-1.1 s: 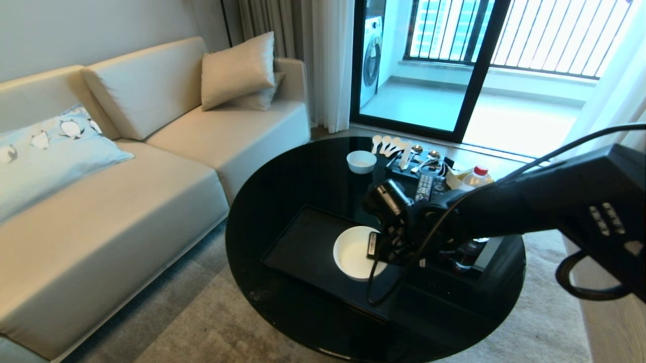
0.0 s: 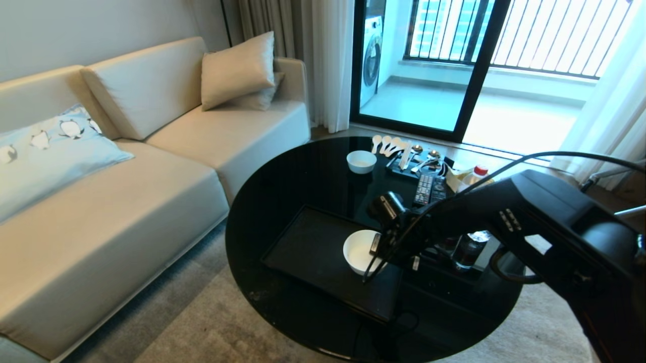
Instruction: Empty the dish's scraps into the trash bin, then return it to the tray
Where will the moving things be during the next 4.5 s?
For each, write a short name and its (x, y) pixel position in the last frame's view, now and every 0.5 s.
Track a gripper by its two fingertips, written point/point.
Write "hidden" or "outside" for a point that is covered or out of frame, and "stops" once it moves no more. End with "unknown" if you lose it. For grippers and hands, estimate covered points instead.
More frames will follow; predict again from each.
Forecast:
robot's right gripper: (387, 257)/(388, 257) (387, 259)/(389, 260) (379, 256)/(398, 264) (377, 233)/(408, 247) (409, 214)/(441, 224) (499, 204)/(500, 204) outside outside outside outside

